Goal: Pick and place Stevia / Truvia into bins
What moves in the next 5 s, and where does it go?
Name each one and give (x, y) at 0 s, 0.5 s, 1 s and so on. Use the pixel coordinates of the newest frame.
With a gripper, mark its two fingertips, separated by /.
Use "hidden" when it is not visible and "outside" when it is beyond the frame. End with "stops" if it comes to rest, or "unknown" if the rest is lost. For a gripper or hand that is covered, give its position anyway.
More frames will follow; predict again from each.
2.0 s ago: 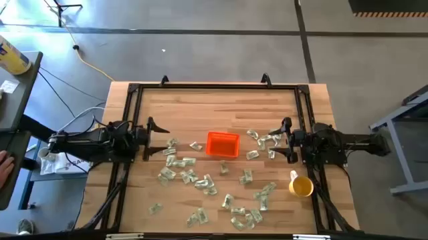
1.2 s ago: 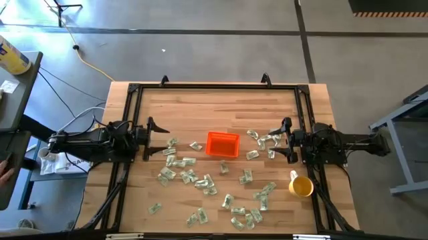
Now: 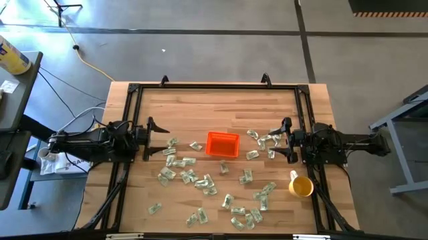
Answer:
robot's left gripper: (170, 133)/(168, 150) (170, 133)/(168, 150) (170, 133)/(168, 150) (169, 131)/(167, 148) (169, 130)/(165, 135) (163, 116)/(155, 117) (161, 112)/(155, 113) (161, 111)/(153, 112) (162, 113)/(156, 114) stops
robot's right gripper: (270, 149)/(268, 135) (270, 149)/(268, 135) (270, 149)/(268, 135) (270, 149)/(268, 135) (270, 148)/(268, 135) (269, 141)/(269, 128) (296, 137)/(293, 121) (322, 126)/(317, 110) (315, 105)/(307, 97) (286, 111)/(281, 108) (260, 126)/(267, 123)

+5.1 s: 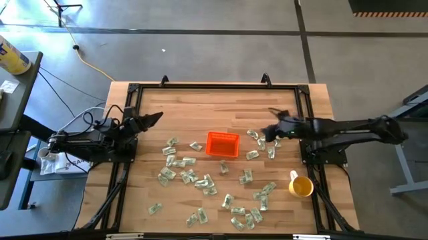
green and white sweetener packet: (253, 134) (253, 134) hidden hidden hidden (229, 137) (227, 149) stops
robot's left gripper: (163, 114)/(159, 115) (164, 115)/(160, 116) (164, 115)/(161, 116) (164, 115)/(161, 116) (164, 115)/(161, 116) (165, 116)/(163, 118) (165, 116)/(163, 118) (170, 127)/(167, 129) (182, 133)/(184, 137) (193, 136)/(194, 146) (196, 138)/(197, 148)
robot's right gripper: (259, 131)/(267, 128) (253, 136)/(262, 132) (251, 137)/(256, 134) (253, 136)/(253, 136) (246, 132)/(246, 132) (229, 141)/(229, 141) (227, 134)/(228, 131) (231, 128)/(234, 122) (237, 133)/(242, 125) (243, 136)/(248, 128) (244, 136)/(249, 128)

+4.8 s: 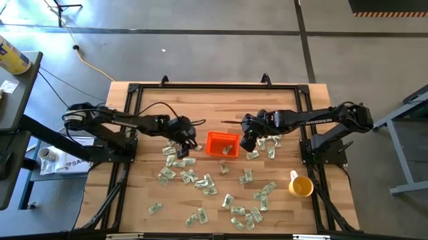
green and white sweetener packet: (196, 146) (196, 146) (196, 146) (196, 146) hidden hidden (221, 143) stops
robot's left gripper: (195, 140)/(196, 149) (198, 138)/(198, 148) (196, 141)/(196, 151) (197, 143)/(196, 149) (201, 141)/(201, 143) (215, 141)/(215, 143) (219, 136)/(220, 142) (191, 137)/(193, 145) (186, 142)/(189, 149) stops
robot's right gripper: (244, 137)/(249, 128) (244, 136)/(249, 128) (244, 135)/(249, 127) (243, 135)/(249, 127) (244, 132)/(250, 124) (256, 133)/(263, 125) (253, 137)/(259, 129) (255, 149)/(257, 140) (251, 157)/(251, 147) (253, 161)/(252, 152) (253, 157)/(253, 156)

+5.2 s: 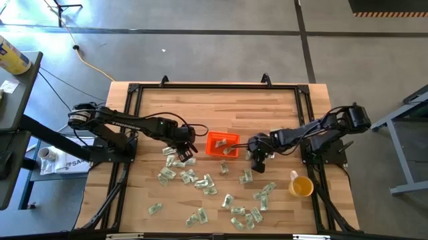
green and white sweetener packet: (250, 155) (239, 149) (224, 144) (217, 147) (217, 147) (217, 147) (217, 147) (217, 147) (217, 147) (217, 147) hidden
robot's left gripper: (184, 144)/(187, 150) (183, 148)/(187, 155) (178, 151)/(182, 158) (170, 141)/(175, 147) (166, 135)/(171, 140) (170, 134)/(177, 142) (168, 139)/(175, 147) (170, 139)/(176, 145) (180, 139)/(181, 140) (216, 130)/(217, 131) (219, 139)/(223, 145)
robot's right gripper: (249, 159)/(249, 158) (238, 145)/(238, 144) (222, 145)/(222, 145) (226, 139)/(230, 130) (240, 135)/(246, 126) (240, 133)/(246, 123) (240, 135)/(246, 125) (240, 136)/(246, 126) (243, 138)/(249, 129) (257, 141)/(263, 132) (271, 150)/(278, 143)

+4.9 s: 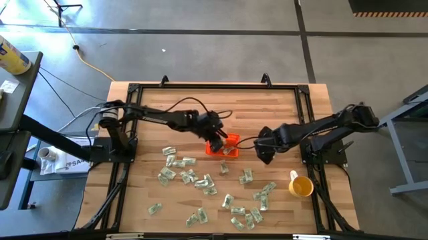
green and white sweetener packet: (169, 151) (169, 151) (169, 151) (169, 151) (169, 151) (169, 151) hidden hidden hidden (211, 134) (224, 140)
robot's left gripper: (220, 139)/(223, 144) (215, 134)/(221, 142) (215, 131)/(220, 139) (197, 123)/(201, 130) (174, 118)/(179, 124) (165, 135)/(170, 142) (166, 144)/(171, 150) (165, 146)/(169, 152) (171, 147)/(172, 148) (206, 136)/(207, 137) (220, 137)/(222, 140)
robot's right gripper: (268, 148)/(275, 141) (268, 158)/(277, 154) (267, 155)/(275, 152) (260, 157)/(260, 157) (230, 145)/(231, 143) (229, 141)/(234, 133) (239, 144)/(244, 135) (240, 143)/(246, 134) (241, 142)/(247, 133) (260, 131)/(269, 123) (266, 138)/(274, 130)

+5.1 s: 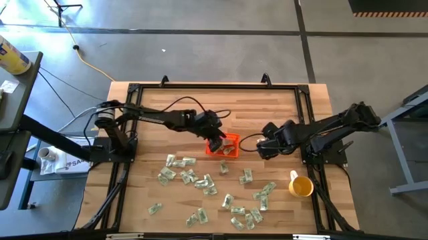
green and white sweetener packet: (261, 144) hidden hidden hidden hidden hidden (222, 144) stops
robot's left gripper: (219, 135)/(222, 142) (202, 130)/(208, 140) (196, 125)/(201, 133) (195, 125)/(200, 133) (194, 125)/(199, 133) (185, 125)/(190, 134) (181, 125)/(186, 133) (184, 123)/(189, 132) (185, 123)/(191, 131) (190, 124)/(196, 131) (212, 132)/(215, 141)
robot's right gripper: (269, 142)/(277, 134) (261, 144)/(270, 141) (256, 144)/(265, 141) (258, 145)/(267, 142) (254, 149)/(254, 149) (225, 140)/(226, 139) (225, 146)/(230, 141) (229, 140)/(233, 131) (226, 142)/(228, 132) (226, 142)/(229, 132) (221, 143)/(223, 133)

